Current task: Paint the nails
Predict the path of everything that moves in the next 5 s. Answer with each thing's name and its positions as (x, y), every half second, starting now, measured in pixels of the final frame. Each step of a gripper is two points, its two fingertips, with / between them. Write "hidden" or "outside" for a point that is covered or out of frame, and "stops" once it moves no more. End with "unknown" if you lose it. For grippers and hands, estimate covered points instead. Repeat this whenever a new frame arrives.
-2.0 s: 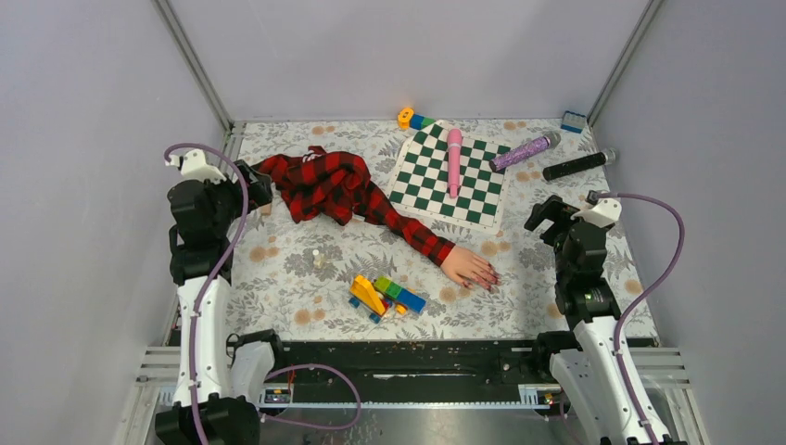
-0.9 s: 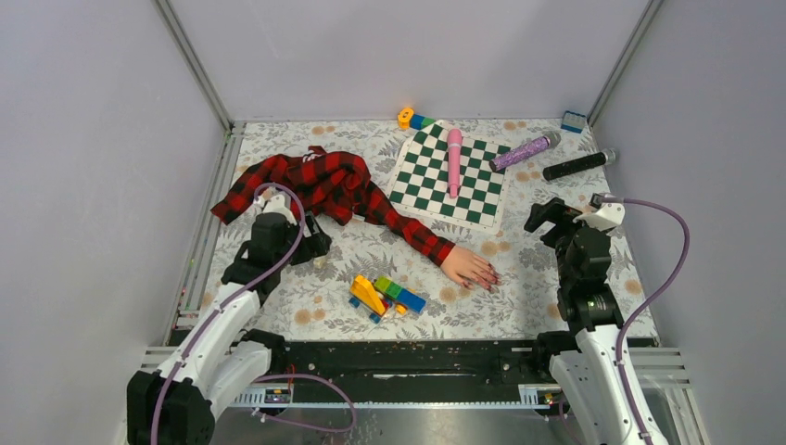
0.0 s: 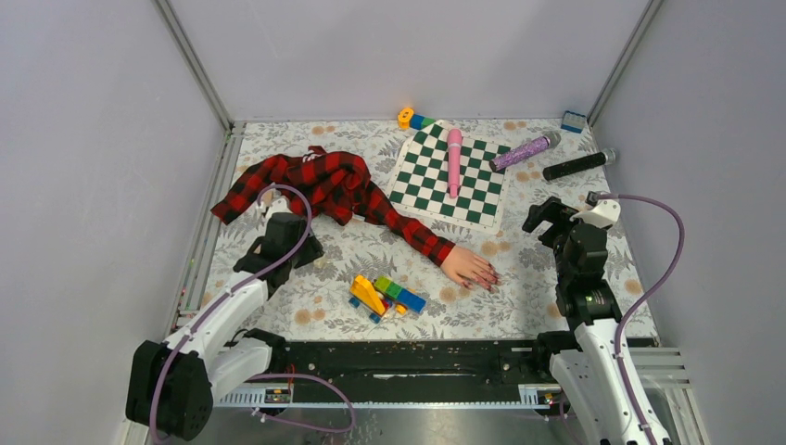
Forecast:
nail polish bottle with white cap: (317, 258) hidden (332, 252) (349, 229) (371, 242) (383, 248) (385, 245) (387, 247) (397, 241) (410, 222) (411, 222)
robot's left gripper: (306, 252)/(319, 246) (311, 254)/(319, 251) (320, 253)/(324, 252) (352, 208)/(356, 209) (378, 235)/(381, 237) (387, 238)/(390, 240) (388, 237)/(392, 239) (389, 237)/(392, 239) (374, 221)/(395, 243) (399, 224)/(409, 246) (411, 229)/(412, 238)
robot's right gripper: (534, 206)/(567, 220) (532, 206)/(566, 220) (528, 206)/(561, 218) (452, 221)/(475, 207) (397, 256)/(410, 236) (388, 253)/(400, 236) (387, 253)/(397, 241) (387, 252)/(390, 247) (404, 245)/(408, 241) (410, 227)/(412, 223) (412, 231)/(413, 226)

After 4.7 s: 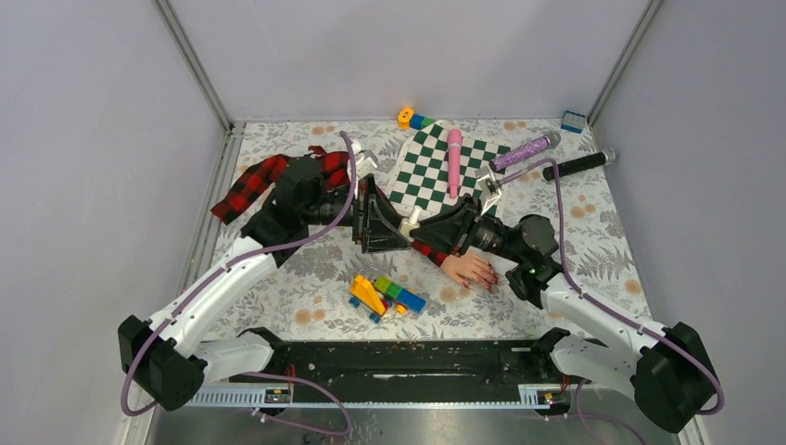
robot's left gripper: (407, 225)/(411, 242) (413, 231)/(414, 239) (415, 233)/(415, 238) (414, 234)/(415, 239) (414, 235)/(415, 238) (413, 234)/(414, 238) (411, 237)/(412, 241) (412, 245)/(412, 250) (410, 248)/(411, 252) (413, 240)/(415, 251) (417, 240)/(418, 247)

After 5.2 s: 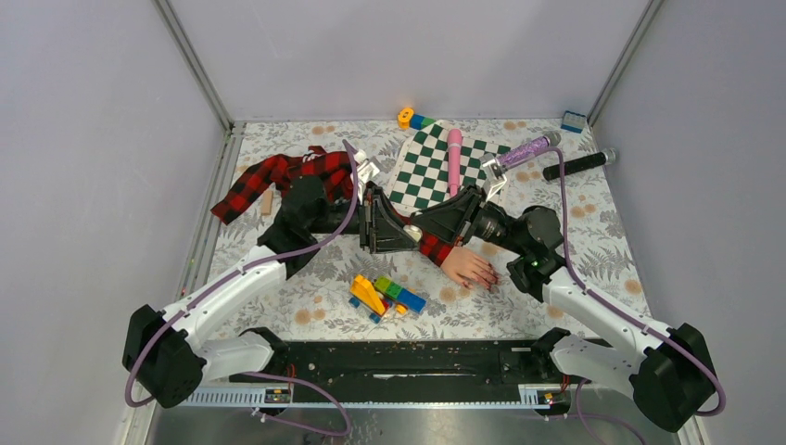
nail polish bottle with white cap: (413, 230) (413, 229) (405, 212) (397, 214) (398, 214) (398, 214) (397, 215) (399, 219) (403, 224) stops
robot's left gripper: (419, 239)/(420, 244) (419, 240)/(420, 244) (400, 215)/(404, 219) (395, 224)/(400, 229) (393, 223)/(398, 228) (394, 224)/(399, 229) (394, 224)/(399, 229) (399, 227)/(403, 232) (408, 235)/(411, 240) (407, 243)/(408, 248) (405, 229)/(407, 235)
robot's right gripper: (411, 217)/(411, 215) (410, 217)/(411, 214) (423, 208)/(437, 201) (426, 203)/(442, 205) (414, 202)/(428, 203) (400, 206)/(410, 208) (396, 207)/(400, 208) (400, 208)/(403, 209) (403, 216)/(406, 215) (398, 223)/(399, 221) (399, 211)/(415, 201)

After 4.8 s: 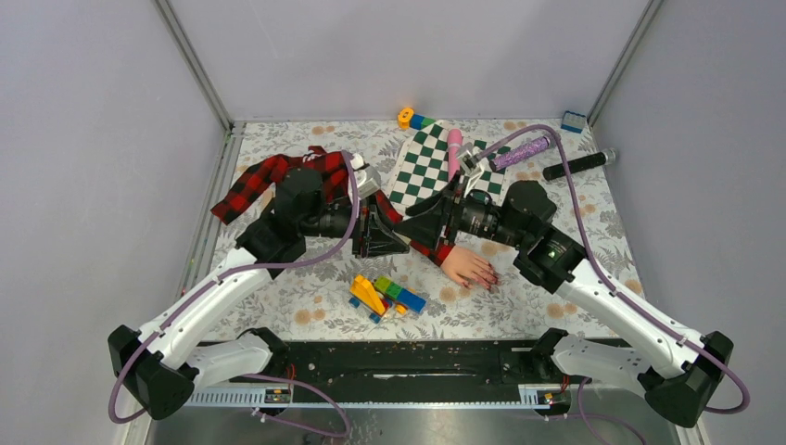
nail polish bottle with white cap: (402, 232) (394, 217) (396, 215) (400, 219) (401, 234) (397, 246) (395, 230) (392, 214) (387, 213) (390, 212) (394, 215)
robot's left gripper: (409, 240)/(410, 246) (402, 221)/(406, 226) (402, 221)/(406, 226) (408, 225)/(410, 230) (411, 244)/(410, 250) (407, 259)/(403, 266) (406, 242)/(406, 249) (398, 221)/(401, 226) stops
robot's right gripper: (395, 225)/(406, 209) (394, 205)/(409, 201) (391, 199)/(395, 198) (396, 203)/(400, 201) (394, 224)/(396, 220) (388, 242)/(388, 236) (410, 230)/(426, 200) (397, 200)/(421, 192) (383, 199)/(401, 195) (387, 202)/(393, 201) (390, 201)/(395, 199)

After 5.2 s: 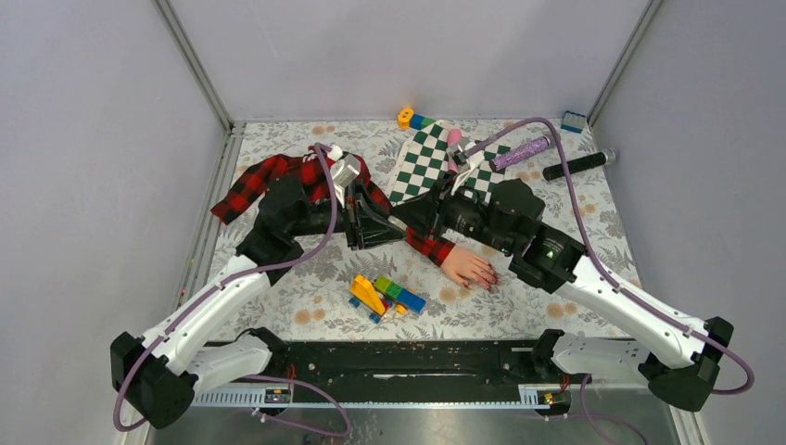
nail polish bottle with white cap: (397, 219) (395, 232) (394, 239) (399, 229) (391, 213) (389, 214) (391, 216) (393, 223) (391, 229) (392, 216) (388, 213)
robot's left gripper: (407, 228)/(408, 233) (406, 243)/(403, 249) (403, 252)/(399, 258) (407, 229)/(408, 235) (396, 224)/(400, 228) (395, 222)/(399, 227) (396, 224)/(400, 229) (402, 233)/(402, 239) (401, 243)/(399, 249) (399, 224)/(402, 229) (393, 220)/(397, 225)
robot's right gripper: (392, 208)/(396, 205) (387, 226)/(389, 221) (384, 236)/(384, 230) (396, 218)/(411, 202) (398, 203)/(412, 198) (386, 203)/(398, 200) (389, 206)/(391, 206) (392, 217)/(393, 215) (393, 234)/(394, 218) (388, 200)/(404, 193) (384, 195)/(390, 195)

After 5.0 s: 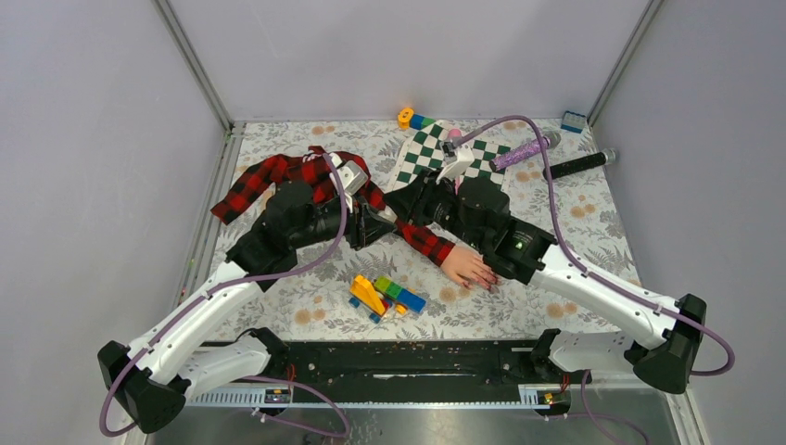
nail polish bottle with white cap: (388, 213) (387, 215) (391, 218) (387, 236) (389, 224) hidden (384, 213) (384, 218) (383, 230) (383, 237) (390, 224)
robot's left gripper: (392, 220)/(396, 225) (391, 223)/(395, 228) (401, 227)/(402, 232) (397, 251)/(393, 258) (402, 232)/(401, 238) (396, 221)/(398, 226) (393, 220)/(396, 225) (397, 219)/(399, 224) (397, 240)/(393, 247) (391, 259)/(385, 267) (402, 235)/(401, 242)
robot's right gripper: (384, 195)/(390, 195) (382, 200)/(385, 199) (380, 202)/(383, 200) (375, 233)/(373, 228) (389, 220)/(398, 193) (380, 205)/(396, 199) (384, 201)/(385, 201) (381, 201)/(384, 200) (374, 225)/(374, 220) (371, 247)/(368, 242) (399, 217)/(402, 192)

